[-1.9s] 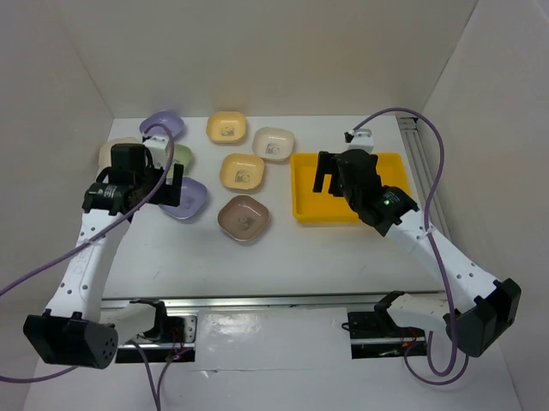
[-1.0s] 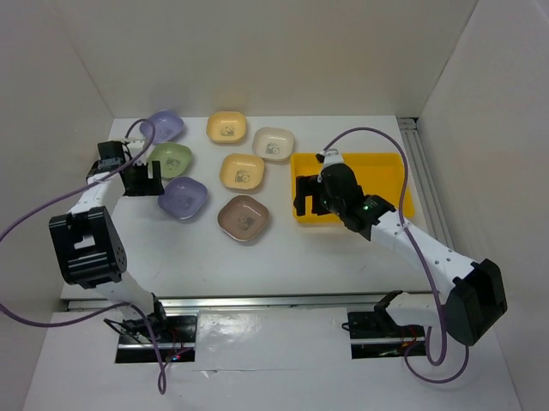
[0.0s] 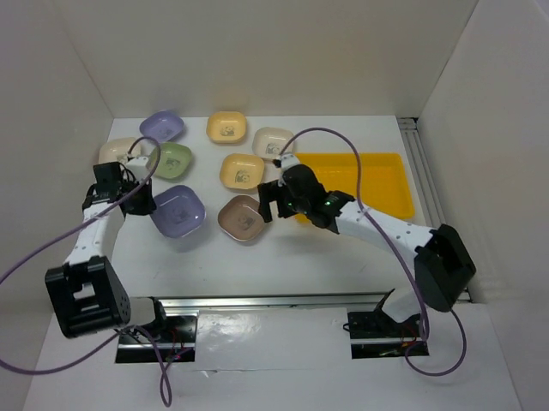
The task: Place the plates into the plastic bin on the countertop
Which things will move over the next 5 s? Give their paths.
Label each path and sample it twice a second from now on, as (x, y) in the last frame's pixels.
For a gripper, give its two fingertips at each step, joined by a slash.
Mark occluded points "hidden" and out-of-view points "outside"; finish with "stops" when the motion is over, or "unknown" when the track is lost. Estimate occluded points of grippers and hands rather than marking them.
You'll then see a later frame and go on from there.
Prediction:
purple square plate: (178, 212) (188, 200) (204, 195) (306, 146) (326, 174) (331, 180) stops
brown square plate: (244, 218) (244, 218) (244, 218) (244, 218) (244, 218) (244, 218) (241, 216) (237, 220) (241, 220) (256, 201) (316, 173)
robot's left gripper: (154, 206)/(154, 206) (168, 189)/(168, 189) (172, 182)/(192, 189) (200, 169)/(222, 178) (214, 184)/(234, 193) (218, 192)/(236, 201) (226, 203)/(232, 206) (225, 207)/(225, 207) (232, 203)/(232, 203) (218, 176)/(236, 187) (206, 149)/(228, 155)
robot's right gripper: (259, 210)/(285, 201) (204, 209)/(227, 195) (225, 193)/(225, 193) (330, 150)/(330, 150) (341, 182)/(345, 183) (320, 172)/(348, 171) (312, 159)/(341, 155) (269, 188)/(297, 177) (248, 214)/(269, 201) (266, 199)/(266, 199) (346, 166)/(346, 166)

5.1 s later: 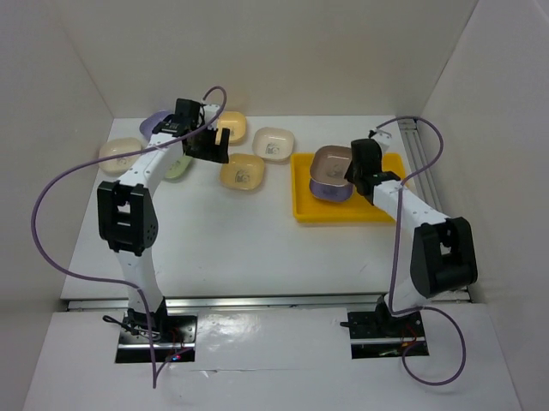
brown square plate: (333, 166) (332, 181) (332, 181) (332, 181) (332, 181) (332, 181) (332, 181) (332, 181) hidden hidden hidden
yellow square plate: (242, 172) (242, 172) (241, 172) (239, 172) (238, 174) (236, 175) (292, 171) (332, 172) (333, 181) (333, 181) hidden
robot's left gripper: (206, 156)/(228, 161) (208, 154)/(229, 158) (209, 164)/(229, 168) (224, 170)/(224, 170) (217, 171)/(217, 171) (211, 173)/(226, 176) (197, 166)/(221, 169) (201, 158)/(224, 162) (210, 147)/(233, 153) (205, 126)/(229, 130) (199, 135)/(221, 136)
robot's right gripper: (355, 172)/(355, 173) (343, 171)/(367, 182) (320, 157)/(349, 163) (308, 176)/(337, 178) (261, 170)/(288, 168) (256, 174)/(256, 174) (336, 156)/(336, 156) (353, 174)/(354, 174) (334, 159)/(361, 164) (311, 171)/(338, 171) (300, 194)/(328, 189)

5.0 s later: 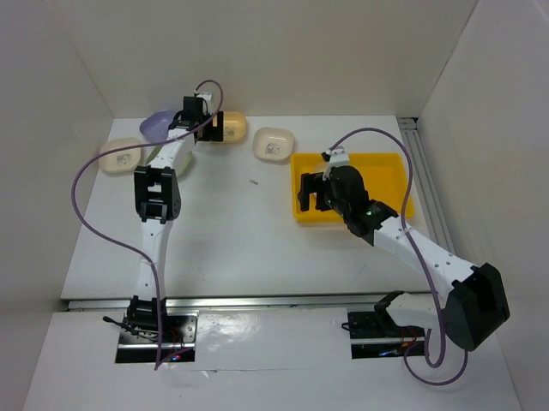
yellow square plate: (226, 128) (226, 128) (226, 143) (221, 147) (235, 157) (241, 155) (284, 159) (331, 156) (334, 171) (334, 178) (334, 180)
robot's left gripper: (199, 135)/(221, 137) (204, 138)/(218, 137) (205, 144)/(205, 144) (198, 148)/(198, 148) (214, 156)/(214, 156) (215, 155)/(223, 155) (222, 142)/(244, 148) (230, 130)/(251, 137) (237, 138)/(257, 144) (244, 132)/(264, 136) (255, 145)/(256, 145)
robot's right gripper: (299, 195)/(328, 189) (299, 195)/(328, 190) (284, 196)/(313, 189) (255, 156)/(282, 154) (253, 164)/(264, 164) (260, 158)/(263, 158) (315, 150)/(317, 151) (361, 150)/(362, 150) (343, 158)/(371, 158) (318, 152)/(345, 151) (286, 181)/(312, 175)

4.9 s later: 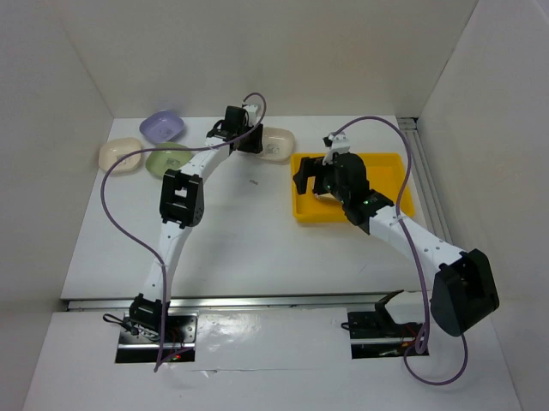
cream square plate: (274, 144) (258, 161) (246, 158) (259, 163) (313, 165) (336, 174) (335, 180) stops
robot's left gripper: (250, 146)/(261, 149) (243, 156)/(243, 156) (224, 150)/(224, 150) (216, 153)/(238, 155) (166, 135)/(192, 137) (152, 160)/(177, 158) (152, 161)/(176, 158) (161, 161)/(183, 159) (182, 168)/(201, 169) (193, 171)/(194, 171) (205, 207)/(206, 208)
robot's right gripper: (295, 176)/(323, 172) (276, 171)/(301, 167) (252, 160)/(271, 158) (273, 161)/(273, 161) (350, 149)/(351, 149) (345, 157)/(373, 160) (321, 153)/(349, 151) (307, 172)/(334, 168) (298, 179)/(325, 174) (291, 182)/(317, 175) (273, 176)/(298, 170)

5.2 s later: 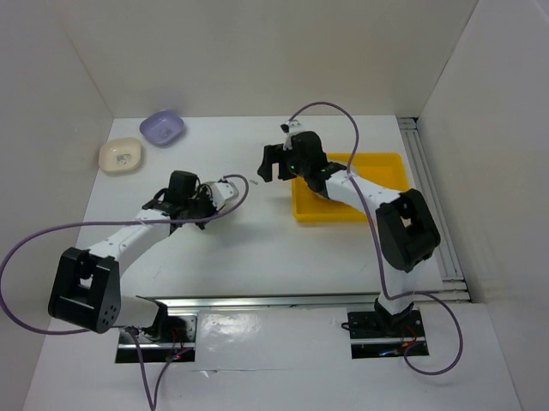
green square plate: hidden (221, 204) (223, 193) hidden (321, 151) (333, 175) stops
cream square plate: (120, 155) (120, 155) (120, 155) (120, 155) (120, 155) (120, 155) (120, 155) (120, 155) (120, 156) (127, 169) (184, 185)
robot's left gripper: (216, 214)/(217, 215) (230, 225)/(230, 226) (237, 213)/(237, 213) (239, 183)/(252, 208) (209, 157)/(234, 175) (171, 143)/(199, 149) (136, 134)/(163, 134) (138, 143)/(162, 142) (134, 159)/(151, 157) (140, 173)/(140, 173) (192, 209)/(192, 209)
robot's right gripper: (258, 172)/(281, 167) (231, 186)/(252, 180) (237, 197)/(246, 195) (256, 183)/(257, 183) (344, 156)/(345, 156) (344, 171)/(369, 179) (333, 155)/(361, 162) (306, 175)/(334, 176) (298, 177)/(327, 176) (282, 181)/(311, 177) (259, 150)/(285, 148)

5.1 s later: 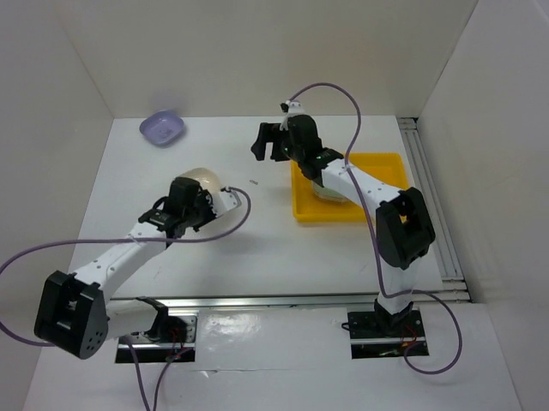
cream square plate: (198, 189) (214, 188) (238, 180) (277, 154) (330, 167) (335, 176) stops
purple square plate: (162, 128) (162, 128) (162, 128) (162, 128) hidden (162, 128) (162, 128) (164, 133) (170, 148) (202, 176) (215, 181)
robot's left gripper: (207, 211)/(207, 211) (229, 219)/(229, 219) (234, 207)/(236, 217) (219, 141)/(245, 165) (178, 131)/(207, 138) (159, 128)/(186, 131) (148, 136)/(169, 125) (147, 140)/(159, 128) (152, 145)/(152, 145) (188, 166)/(188, 166) (198, 169)/(198, 169)
robot's right gripper: (252, 149)/(276, 147) (235, 180)/(256, 176) (247, 189)/(247, 189) (298, 158)/(298, 159) (354, 175)/(355, 175) (340, 170)/(367, 177) (314, 176)/(341, 177) (298, 201)/(324, 196) (292, 199)/(319, 195) (240, 171)/(267, 165) (226, 195)/(245, 192)

